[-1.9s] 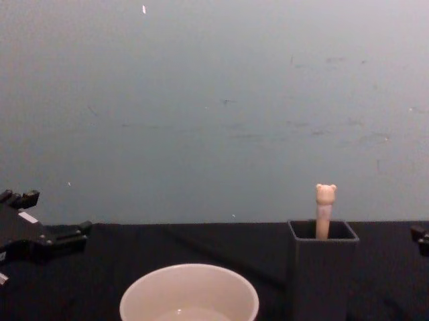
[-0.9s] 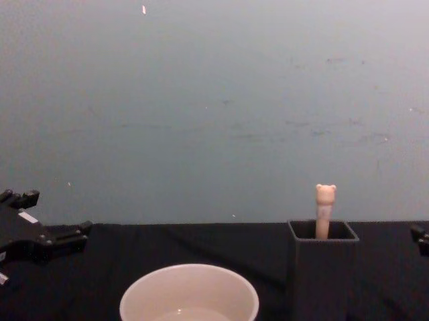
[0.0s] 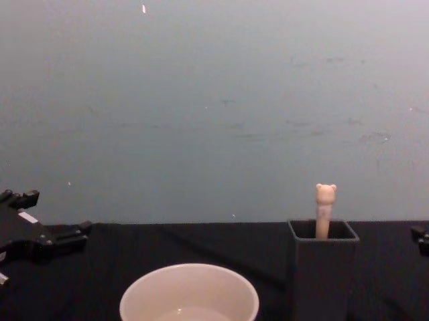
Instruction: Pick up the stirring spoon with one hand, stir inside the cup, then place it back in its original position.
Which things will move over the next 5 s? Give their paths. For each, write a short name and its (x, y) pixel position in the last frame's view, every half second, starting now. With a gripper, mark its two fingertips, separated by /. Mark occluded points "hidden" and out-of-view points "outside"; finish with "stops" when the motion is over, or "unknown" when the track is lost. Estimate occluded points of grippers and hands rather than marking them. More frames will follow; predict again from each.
robot's right gripper: (419, 233)/outside (410, 217)/outside (371, 195)/(411, 171) (346, 202)/(372, 180) (324, 207)/(347, 186) (310, 209)/(332, 188) (304, 213)/(326, 191) (299, 214)/(321, 191) (300, 212)/(320, 192) (305, 206)/(315, 196) (310, 204)/(315, 198)

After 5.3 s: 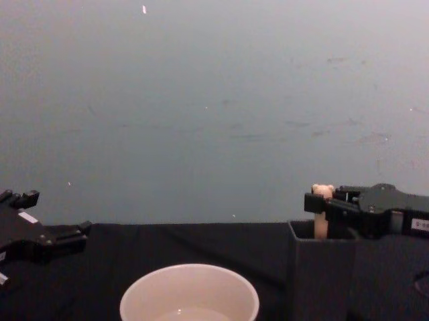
spoon with bear-shaped handle: (320, 256) (329, 213) (333, 155) (304, 132) (245, 159) (210, 210) (196, 245) (199, 258) (195, 269) (188, 281) (188, 279)
robot's right gripper: (310, 201)/(315, 196) (323, 153)/(330, 149) (331, 89)/(339, 85) (301, 69)/(310, 65) (237, 87)/(246, 83) (198, 146)/(208, 141) (183, 188)/(193, 182) (185, 204)/(195, 197) (208, 207)/(218, 200) (195, 228)/(204, 220) (168, 218)/(178, 210)

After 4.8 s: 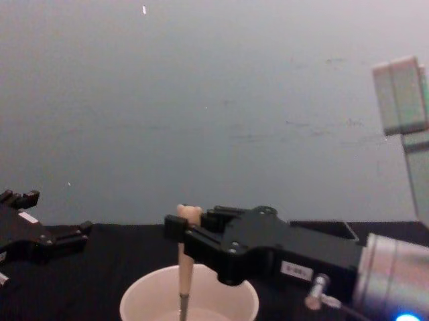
spoon with bear-shaped handle: (184, 288) (192, 265) (226, 265) (220, 279) (194, 282) (206, 264) (220, 262) (197, 274) (184, 268) (194, 266) (188, 278)
robot's right gripper: (172, 224)/(183, 217) (180, 207)/(190, 201) (214, 207)/(224, 201) (211, 218)/(221, 210) (176, 218)/(186, 211) (194, 204)/(204, 198) (215, 204)/(224, 197) (179, 223)/(189, 216) (168, 207)/(179, 200) (188, 206)/(198, 199) (212, 209)/(221, 202)

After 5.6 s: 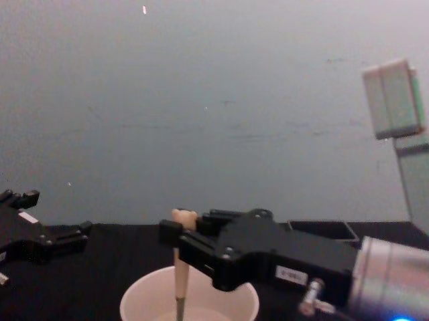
spoon with bear-shaped handle: (180, 292) (186, 260) (200, 259) (217, 198) (271, 146) (324, 143) (326, 182) (328, 222) (326, 251) (325, 257) (330, 256)
robot's right gripper: (167, 229)/(178, 221) (174, 204)/(184, 197) (188, 204)/(198, 197) (207, 140)/(218, 134) (268, 81)/(279, 76) (320, 81)/(331, 76) (327, 114)/(338, 109) (325, 161)/(336, 158) (322, 195)/(333, 192) (320, 201)/(331, 198) (309, 201)/(337, 193)

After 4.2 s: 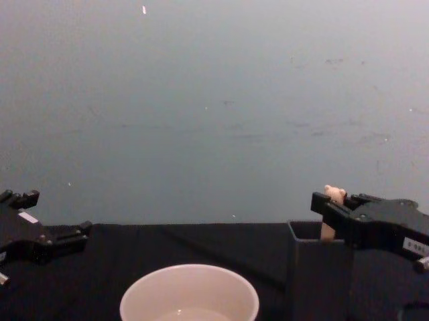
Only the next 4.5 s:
spoon with bear-shaped handle: (324, 257) (326, 256) (332, 256) stops
robot's right gripper: (320, 202)/(331, 199) (317, 200)/(332, 196) (304, 202)/(342, 192) (301, 182)/(350, 169) (366, 125)/(423, 115) (371, 232)/(425, 219) stops

